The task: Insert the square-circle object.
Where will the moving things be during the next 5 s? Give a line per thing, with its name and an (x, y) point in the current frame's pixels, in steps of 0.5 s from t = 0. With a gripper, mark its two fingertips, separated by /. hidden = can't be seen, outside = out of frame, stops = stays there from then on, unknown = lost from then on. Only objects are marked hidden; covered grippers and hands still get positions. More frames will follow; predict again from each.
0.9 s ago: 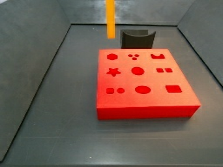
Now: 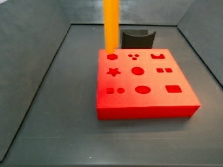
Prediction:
orange two-pronged square-circle peg: (111, 8) (106, 25) (106, 41) (109, 43) (112, 45) (116, 49) (118, 57) (119, 60) (120, 66) (120, 72) (120, 77)
gripper: outside (114, 7)/(98, 3) (113, 25)/(99, 18) (116, 32)/(106, 23) (111, 33)/(109, 23) (115, 35)/(115, 26) (118, 46)/(116, 37) (120, 50)/(118, 40) (112, 53)/(111, 43) (115, 61)/(114, 51) (121, 70)/(122, 60)

